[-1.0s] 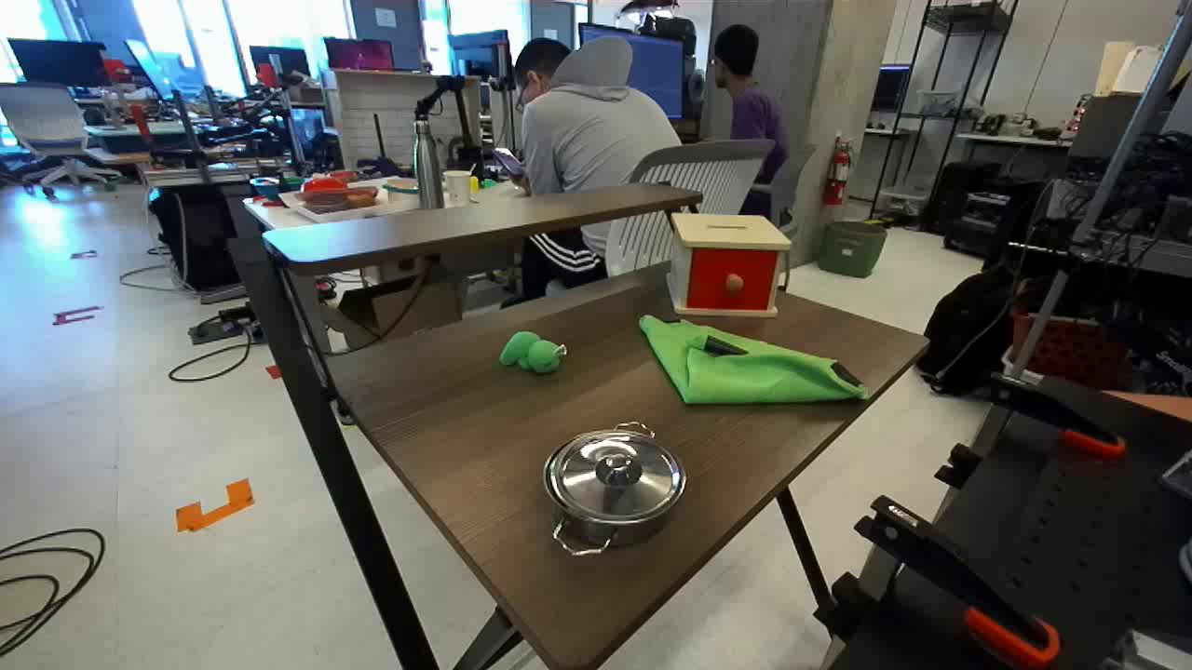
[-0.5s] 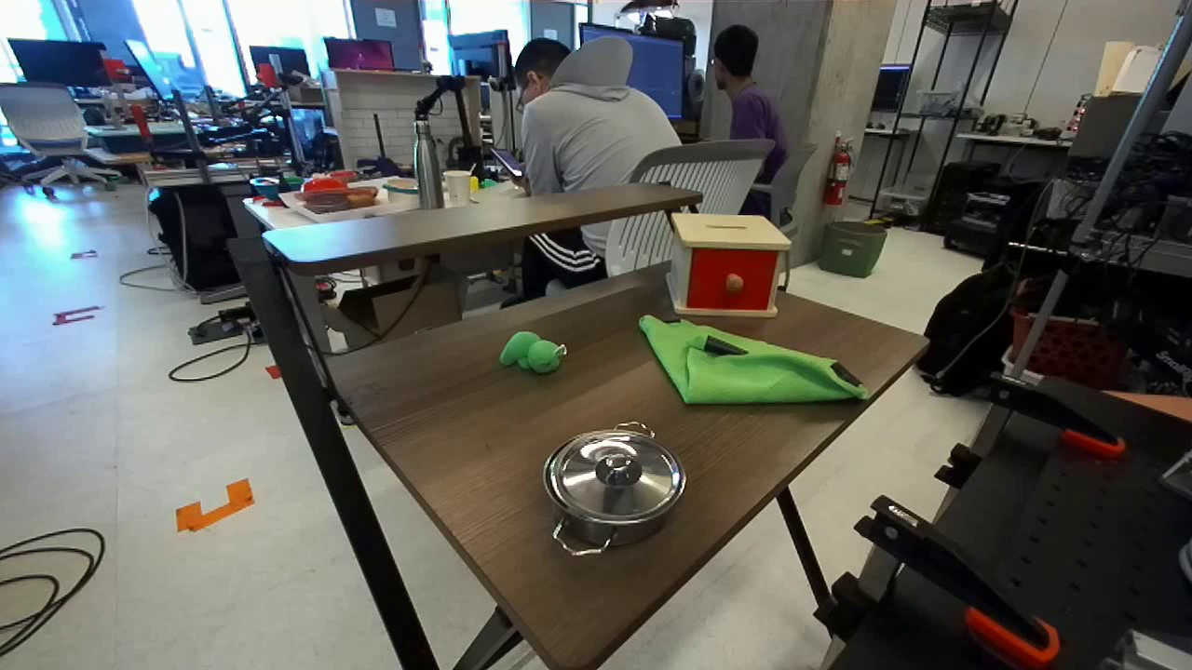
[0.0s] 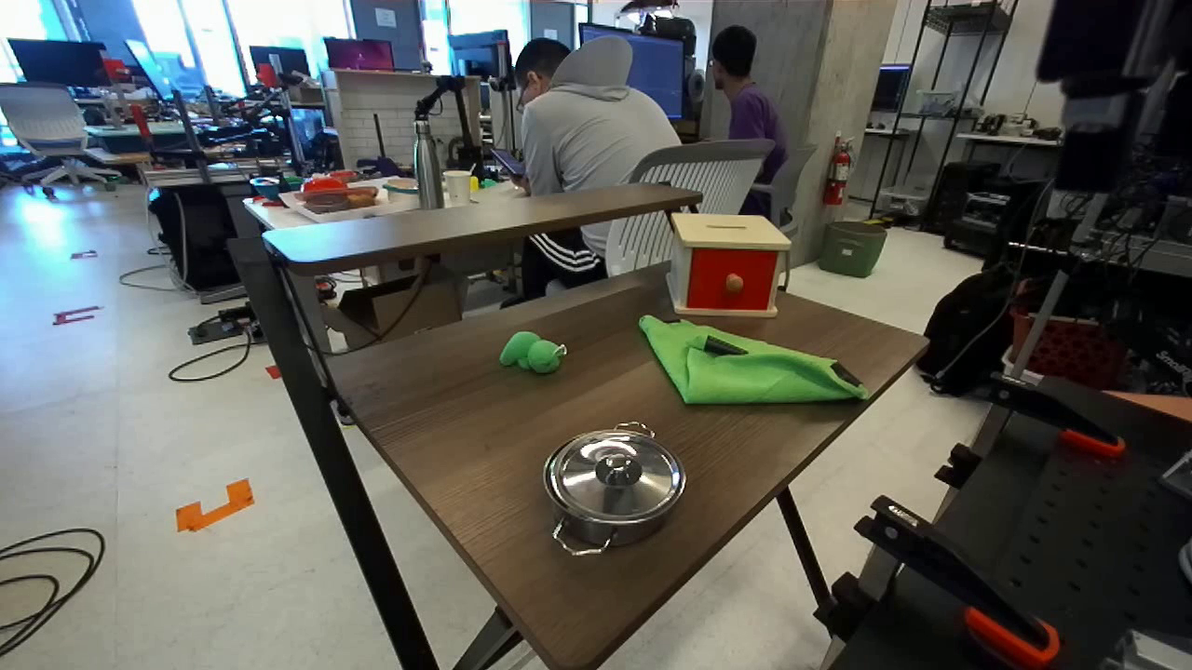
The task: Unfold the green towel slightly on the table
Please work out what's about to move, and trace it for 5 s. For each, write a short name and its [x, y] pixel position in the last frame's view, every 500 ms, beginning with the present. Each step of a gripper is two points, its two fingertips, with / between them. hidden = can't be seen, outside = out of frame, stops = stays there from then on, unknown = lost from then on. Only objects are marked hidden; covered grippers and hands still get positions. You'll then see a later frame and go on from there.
gripper: [1186, 153]/[1095, 186] [935, 190]/[878, 205] [829, 269]/[779, 288] [785, 318]/[733, 339] [774, 323]/[720, 343] [759, 341]/[723, 356] [741, 349]/[737, 351] [750, 352]/[735, 358] [756, 354]/[732, 364] [744, 358]/[741, 359] [743, 308]/[741, 310]

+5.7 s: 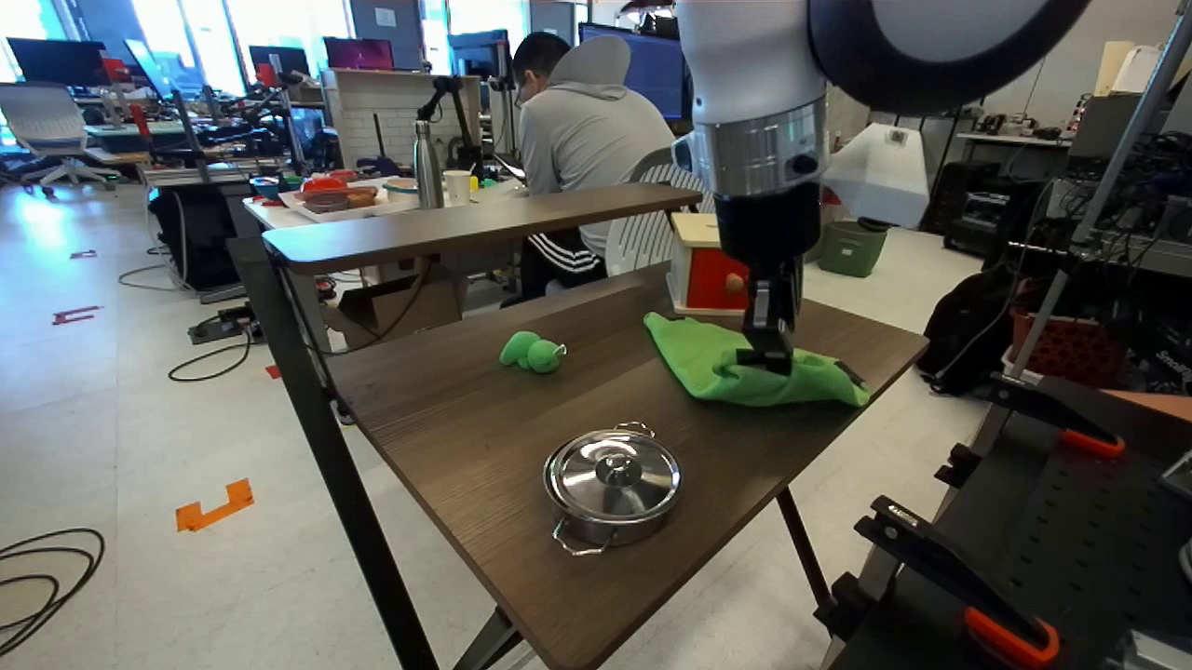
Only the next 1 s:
green towel: [752, 367] [766, 396] [775, 409]
gripper: [780, 368]/[780, 370] [823, 423]/[824, 426] [837, 416]/[857, 450]

